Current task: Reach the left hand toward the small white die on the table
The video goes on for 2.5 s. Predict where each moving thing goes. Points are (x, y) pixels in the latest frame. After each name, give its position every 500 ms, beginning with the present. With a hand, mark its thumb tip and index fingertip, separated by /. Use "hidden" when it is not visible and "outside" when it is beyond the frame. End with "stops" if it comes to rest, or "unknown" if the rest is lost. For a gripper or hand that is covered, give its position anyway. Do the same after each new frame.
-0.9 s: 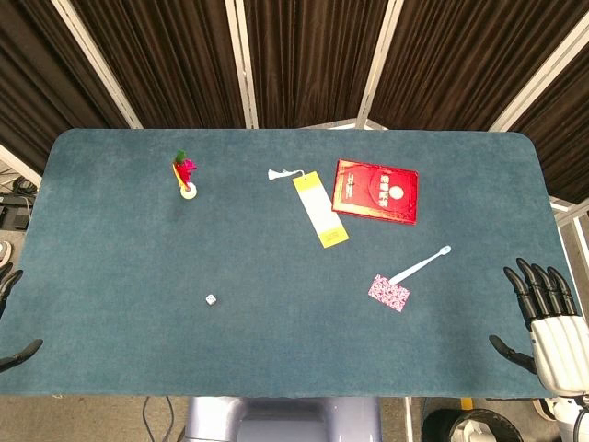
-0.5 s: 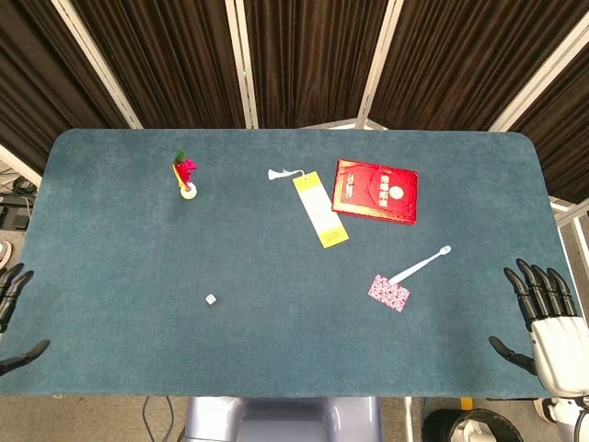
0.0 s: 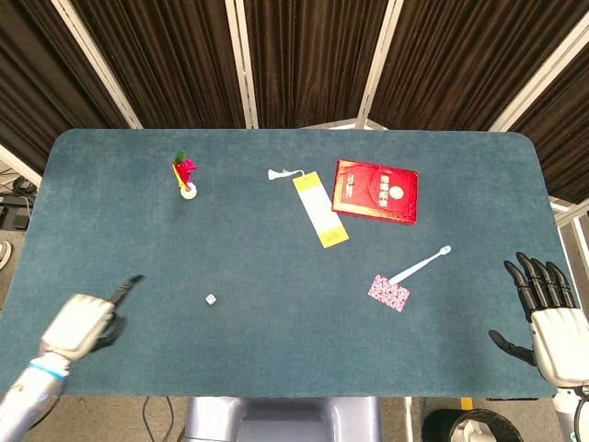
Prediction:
small white die: (211, 299) (211, 299) (211, 299) (209, 300) (197, 300) (192, 302)
left robot hand: (124, 319)/(144, 276) (190, 328)/(211, 293) (193, 330)/(214, 297) (191, 334)/(213, 300) (177, 337)/(196, 300) (167, 337)/(184, 299)

